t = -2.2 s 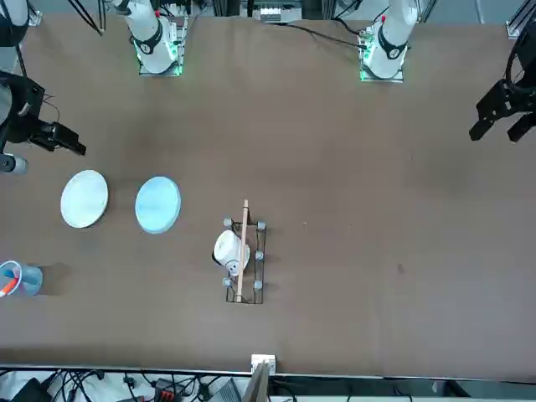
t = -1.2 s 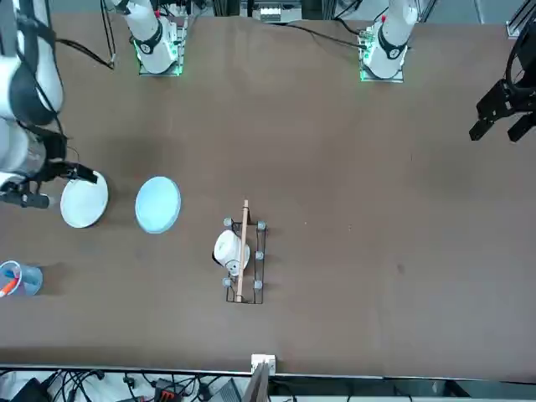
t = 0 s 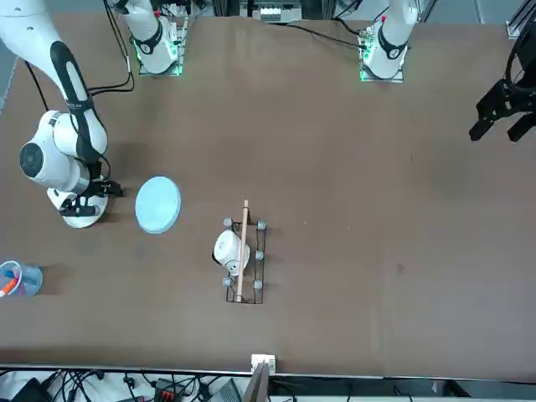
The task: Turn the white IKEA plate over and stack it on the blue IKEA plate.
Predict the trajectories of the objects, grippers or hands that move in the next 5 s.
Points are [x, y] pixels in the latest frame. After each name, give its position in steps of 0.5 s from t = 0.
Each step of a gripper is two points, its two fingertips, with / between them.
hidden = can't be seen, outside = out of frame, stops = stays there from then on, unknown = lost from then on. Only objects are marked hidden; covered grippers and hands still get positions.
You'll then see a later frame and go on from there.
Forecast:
white plate: [85, 199] [85, 199] [84, 199] [84, 197] [99, 192] [135, 193] [163, 198] [176, 198] [176, 200] [171, 199] [165, 196]
left gripper: [121, 193]/[111, 191] [115, 196]/[109, 194] [111, 196]/[107, 195] [107, 192]/[104, 191] [116, 184]/[113, 183] [139, 179]/[137, 179] [157, 176]/[157, 179] [165, 175]/[165, 179] [165, 176]/[164, 180] [157, 174]/[158, 179] [150, 170]/[151, 175]

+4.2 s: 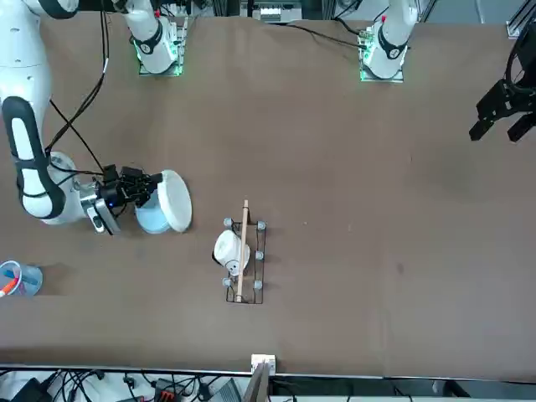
white plate: [174, 201] [167, 197] [165, 196] [162, 196] [158, 194] [154, 195] [148, 199] [145, 204] stops
light blue plate: [157, 204] [157, 204] [157, 204] [157, 205] [155, 206] [153, 206] [149, 206] [146, 205] hidden hidden hidden
left gripper: [162, 177]/[162, 181] [152, 171]/[154, 176] [150, 171]/[151, 176] [147, 171]/[148, 176] [141, 169]/[143, 181] [134, 166]/[137, 190] [121, 169]/[125, 195] [104, 178]/[107, 202] [80, 191]/[75, 216] [74, 202]/[61, 219] [94, 206]/[77, 209]

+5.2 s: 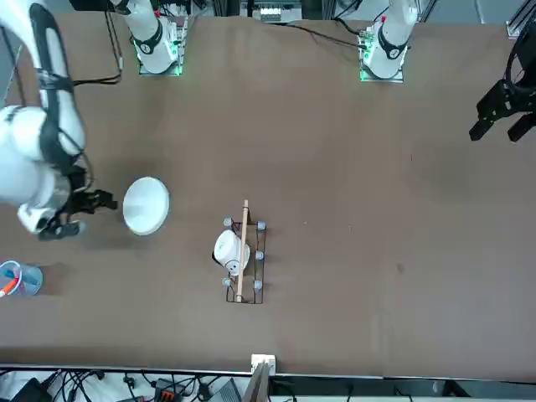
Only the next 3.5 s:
left gripper: [116, 206]/[104, 203] [137, 195]/[128, 191] [149, 194]/[142, 188] [154, 195]/[147, 188] [138, 196]/[129, 192] [108, 182]/[89, 179] [87, 170]/[68, 166] [83, 170]/[67, 165]

